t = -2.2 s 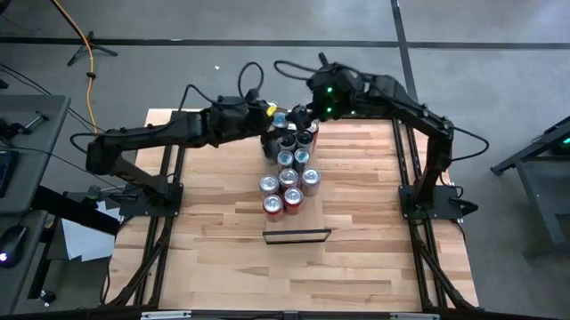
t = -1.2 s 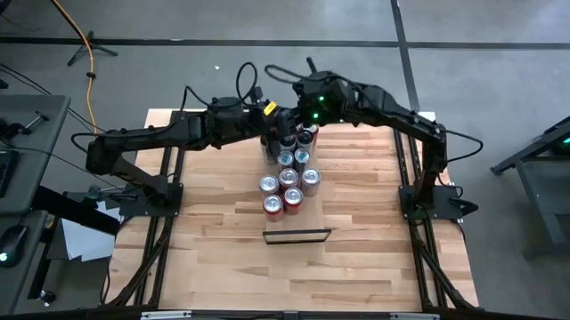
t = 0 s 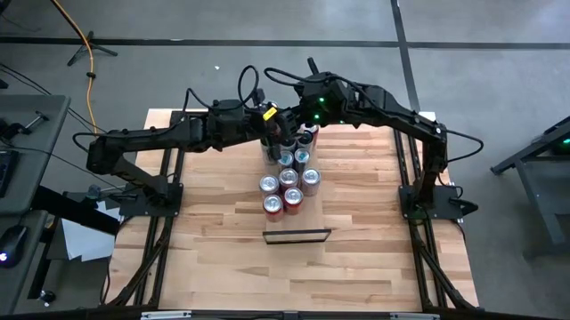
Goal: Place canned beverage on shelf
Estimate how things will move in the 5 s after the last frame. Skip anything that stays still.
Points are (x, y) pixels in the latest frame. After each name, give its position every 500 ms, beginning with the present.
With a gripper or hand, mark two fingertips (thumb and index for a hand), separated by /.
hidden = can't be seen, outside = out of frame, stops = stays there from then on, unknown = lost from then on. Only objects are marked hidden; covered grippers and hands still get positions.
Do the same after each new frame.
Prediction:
slim silver can with blue tab: (275, 126) (274, 121) (252, 141) (226, 166) (229, 167) (232, 168) stops
robot's left gripper: (295, 111)/(299, 124) (294, 111)/(298, 124) (262, 118)/(266, 129) (226, 149)/(231, 157) (234, 161)/(240, 170) (234, 164)/(240, 174) (236, 165)/(242, 175) (226, 136)/(233, 149) (228, 149)/(230, 166) (234, 150)/(229, 168) (236, 153)/(228, 170)
robot's right gripper: (274, 120)/(285, 114) (272, 120)/(283, 114) (289, 100)/(299, 93) (297, 102)/(307, 93) (297, 103)/(308, 94) (297, 103)/(308, 94) (297, 103)/(308, 94) (298, 104)/(308, 94) (300, 109)/(310, 100) stops

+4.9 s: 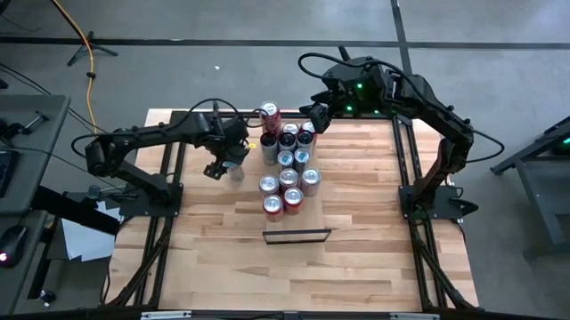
slim silver can with blue tab: (234, 168) (234, 168) (234, 169) (234, 170) (234, 172) (234, 172) (234, 172) (234, 172) (245, 167) (256, 162) (265, 161)
robot's left gripper: (235, 153)/(227, 169) (235, 156)/(229, 169) (227, 159)/(230, 167) (226, 161)/(231, 170) (232, 156)/(237, 169) (229, 155)/(230, 171) (232, 158)/(232, 173) (230, 161)/(230, 171) (236, 153)/(236, 161) (253, 148)/(253, 156) (264, 151)/(264, 159)

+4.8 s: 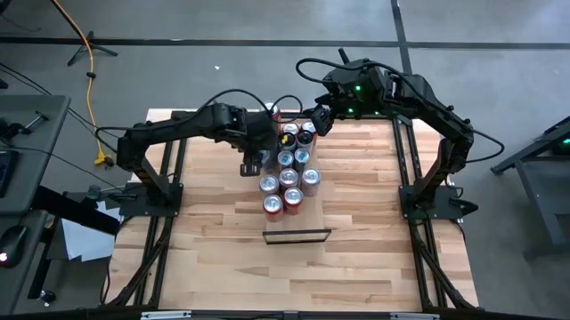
slim silver can with blue tab: (263, 159) (268, 164) (271, 167) stops
robot's left gripper: (259, 148)/(259, 156) (265, 153)/(265, 162) (267, 151)/(266, 163) (269, 138)/(269, 150) (251, 131)/(251, 132) (227, 130)/(227, 130) (230, 140)/(230, 140) (224, 162)/(224, 162) (220, 171)/(220, 171) stops
robot's right gripper: (304, 112)/(314, 102) (304, 112)/(314, 102) (304, 112)/(314, 102) (305, 114)/(315, 102) (349, 121)/(350, 117) (347, 141)/(347, 140) (342, 145)/(342, 145) (351, 142)/(351, 142) (355, 149)/(355, 149) (374, 169)/(374, 169) (360, 175)/(360, 175)

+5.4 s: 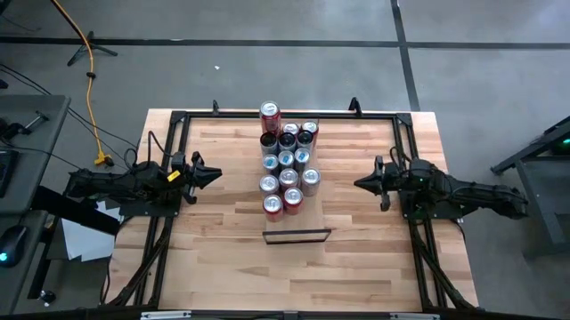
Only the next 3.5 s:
human hand: outside outside outside outside outside (1, 225)/(15, 219) (1, 232)/(19, 226) (2, 237)/(21, 232)
robot's left gripper: (222, 173)/(222, 173) (225, 180)/(225, 180) (225, 185)/(225, 185) stops
robot's right gripper: (354, 183)/(354, 183) (362, 191)/(362, 191) (362, 200)/(362, 200) stops

